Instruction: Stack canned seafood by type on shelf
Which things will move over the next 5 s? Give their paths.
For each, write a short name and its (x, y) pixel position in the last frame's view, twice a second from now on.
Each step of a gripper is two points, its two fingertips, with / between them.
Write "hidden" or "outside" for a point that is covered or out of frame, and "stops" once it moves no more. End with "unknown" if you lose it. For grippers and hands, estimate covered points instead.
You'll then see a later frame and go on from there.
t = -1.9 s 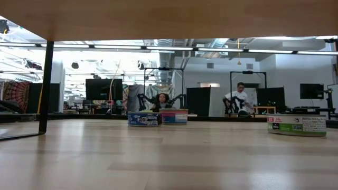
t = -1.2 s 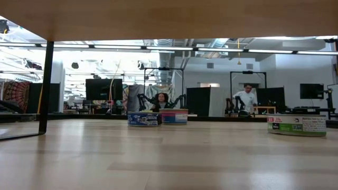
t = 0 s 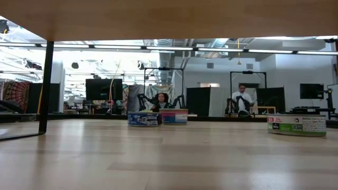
green and white tuna can: (297, 125) (297, 125) (297, 125) (297, 125) (297, 125) (297, 125) (312, 125) (315, 125) (316, 125) (303, 123) (299, 122)
wooden shelf with black legs: (187, 22) (187, 22) (187, 22) (187, 22) (187, 22) (187, 22) (187, 22) (187, 22) (185, 22) (171, 24) (168, 24)
left gripper: outside outside outside (135, 52)/(138, 45) (128, 72)/(131, 64) (124, 66)/(127, 56) (113, 64)/(117, 54) (112, 65)/(116, 56) (112, 65)/(116, 55) (115, 61)/(119, 51) (115, 61)/(119, 50)
right gripper: outside outside outside (258, 72)/(249, 66) (296, 98)/(287, 95) (313, 119)/(305, 116) (323, 119)/(314, 117) (314, 105)/(309, 102) (333, 117)/(329, 113) (308, 118)/(301, 115) (290, 100)/(287, 98)

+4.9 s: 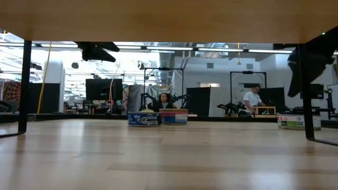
green and white tuna can: (299, 122) (299, 122) (288, 121) (276, 121) (267, 115) (262, 113) (262, 116) (262, 120) (262, 120) (262, 115) (251, 111)
left gripper: (115, 61)/(119, 50) (116, 61)/(119, 50) (118, 56)/(121, 46) (120, 51)/(123, 42) outside outside outside outside outside outside outside
right gripper: (292, 97)/(289, 95) (283, 113)/(279, 111) (272, 116)/(268, 113) (266, 117)/(261, 115) (253, 115)/(249, 113) (246, 113)/(244, 111) (254, 114)/(256, 112) (262, 114)/(267, 113) (268, 114)/(273, 113) (271, 117)/(276, 114) (270, 119)/(274, 116)

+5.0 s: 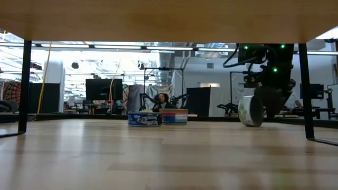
right gripper: (270, 119)/(274, 116) (258, 90)/(262, 88) (256, 90)/(252, 89) (254, 91)/(241, 89) (253, 93)/(235, 91) (254, 95)/(233, 93) outside outside outside outside outside

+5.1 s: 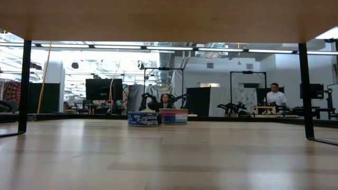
pink and blue salmon can: (174, 117) (174, 117) (174, 117) (174, 117) (174, 117) (174, 117) (174, 117) (174, 117) (174, 117) (178, 113) (189, 110)
right gripper: outside outside outside outside outside outside outside outside (181, 110)/(184, 108) (191, 117)/(194, 115) (204, 125)/(206, 123)

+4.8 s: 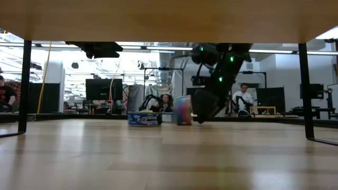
pink and blue salmon can: (183, 110) (189, 110) (188, 110) (188, 110) (187, 110) (187, 110) (186, 110) (186, 110) (186, 110) (186, 110) (188, 99)
left gripper: (119, 56)/(123, 50) (120, 55)/(123, 47) (121, 55)/(123, 45) (121, 56)/(122, 45) (120, 58)/(121, 46) (119, 61)/(120, 50) (118, 62)/(119, 52) (118, 62)/(119, 52) (117, 65)/(117, 55) stops
right gripper: (200, 123)/(203, 121) (206, 99)/(209, 98) (190, 78)/(198, 76) (175, 80)/(188, 78) (170, 89)/(187, 87) (172, 98)/(191, 95) (174, 99)/(193, 96) (177, 103)/(194, 100) (180, 113)/(195, 109) (176, 113)/(191, 109) (180, 103)/(194, 98)

